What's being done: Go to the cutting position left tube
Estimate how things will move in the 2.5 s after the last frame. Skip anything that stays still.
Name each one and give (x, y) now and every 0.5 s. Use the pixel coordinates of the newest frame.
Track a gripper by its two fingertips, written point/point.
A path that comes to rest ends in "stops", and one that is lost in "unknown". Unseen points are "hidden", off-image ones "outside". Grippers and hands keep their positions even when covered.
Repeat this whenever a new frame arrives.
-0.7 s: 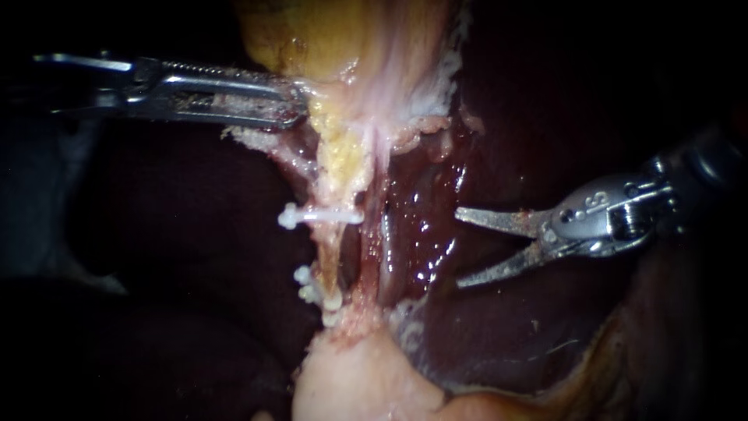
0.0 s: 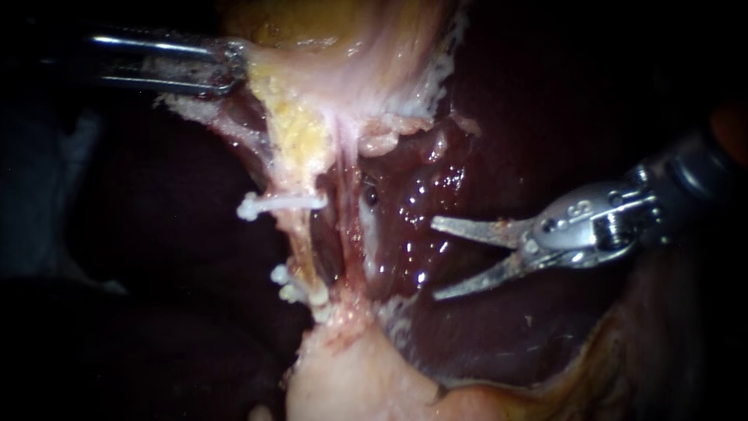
pale duct with white clips: (298, 215) (302, 216) (302, 218) (300, 220) (290, 225) (285, 229)
right gripper: (432, 222)/(434, 296) (337, 230)/(328, 304) (316, 232)/(304, 298) (288, 233)/(273, 293) (224, 233)/(219, 297) (210, 235)/(201, 306)

